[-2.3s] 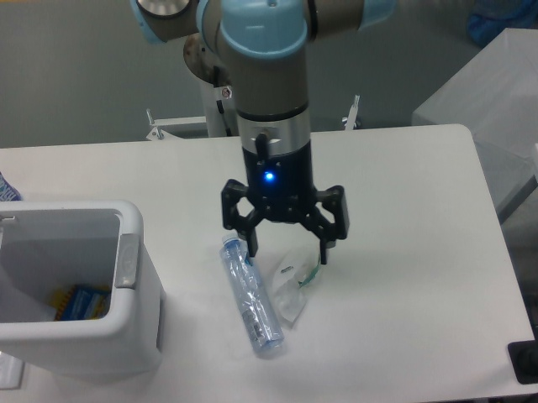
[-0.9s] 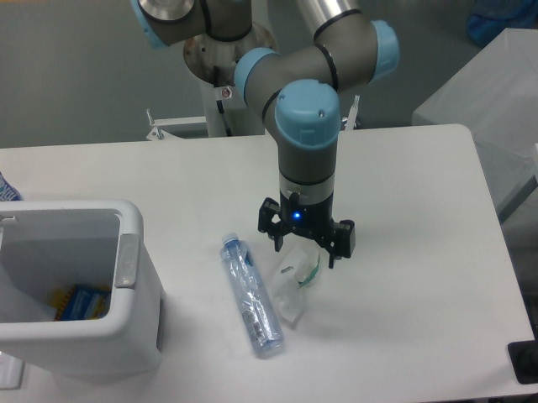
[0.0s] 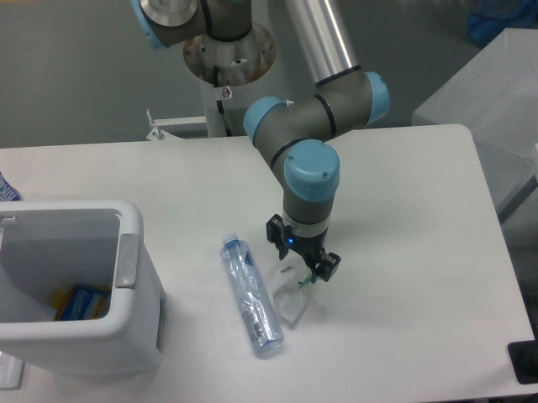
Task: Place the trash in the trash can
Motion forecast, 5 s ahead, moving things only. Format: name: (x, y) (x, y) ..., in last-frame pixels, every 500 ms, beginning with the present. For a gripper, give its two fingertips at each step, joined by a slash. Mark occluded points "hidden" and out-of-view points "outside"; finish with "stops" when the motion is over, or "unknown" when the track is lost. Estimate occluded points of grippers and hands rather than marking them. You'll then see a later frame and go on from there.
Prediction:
crumpled plastic wrapper with green stripe: (295, 284) (300, 292) (316, 297) (321, 303) (298, 299) (190, 283) (46, 265) (21, 266) (54, 296) (66, 306) (66, 306)
gripper: (313, 278)/(287, 260) (304, 269)/(304, 269) (320, 270)/(320, 270) (332, 270)/(332, 270) (309, 264)/(309, 264) (184, 239)/(184, 239) (42, 214)/(42, 214) (18, 224)/(10, 220) (78, 243)/(11, 214) (216, 250)/(144, 237) (328, 275)/(268, 281)

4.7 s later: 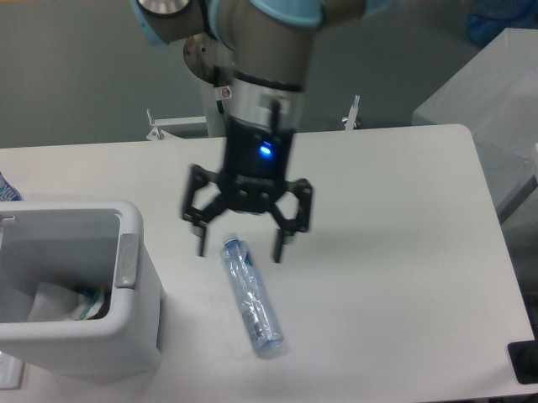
clear plastic bottle: (252, 296) (252, 296) (252, 296) (252, 296) (252, 296) (253, 296) (259, 296) (261, 296) (282, 304) (291, 303) (233, 261)
gripper: (273, 253)/(204, 247) (338, 282)/(281, 291) (313, 315)/(261, 323) (289, 329)/(242, 333) (284, 331)/(237, 335) (287, 331)/(242, 335) (281, 333)/(248, 336) (279, 333)/(250, 336) (300, 335)/(266, 339) (328, 345)/(278, 350) (262, 288)/(203, 287)

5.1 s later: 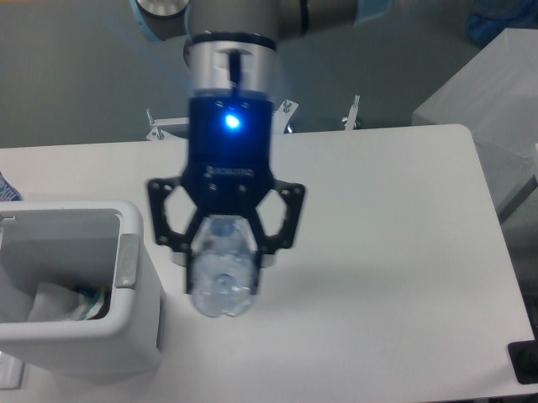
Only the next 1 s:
clear plastic bottle: (225, 256) (87, 254) (39, 270)
gripper: (249, 284)/(188, 282) (126, 279)/(61, 268) (34, 294)/outside

